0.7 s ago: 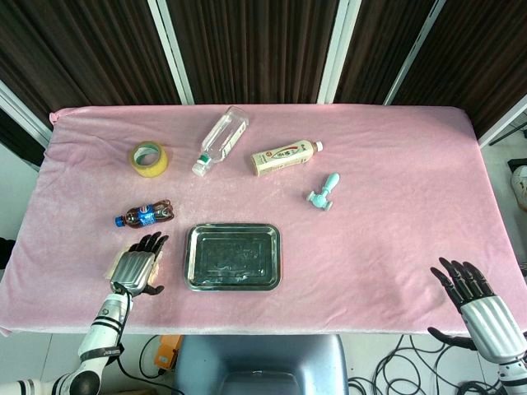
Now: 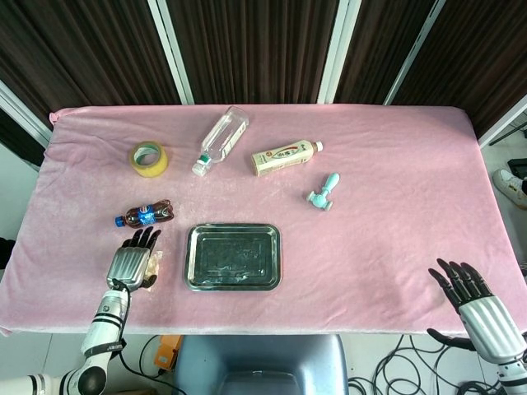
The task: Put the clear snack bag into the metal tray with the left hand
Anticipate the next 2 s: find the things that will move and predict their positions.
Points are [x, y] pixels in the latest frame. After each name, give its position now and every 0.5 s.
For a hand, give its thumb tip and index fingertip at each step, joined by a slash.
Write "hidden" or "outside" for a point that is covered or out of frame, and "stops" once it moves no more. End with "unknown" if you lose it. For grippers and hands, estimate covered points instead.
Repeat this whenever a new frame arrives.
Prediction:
clear snack bag: [136, 266] [134, 267] [160, 269] [217, 252] [241, 240]
left robot hand: [156, 276]/[160, 230] [147, 264]/[152, 240] [168, 253]/[174, 243] [221, 241]/[228, 221] [215, 243]/[226, 210]

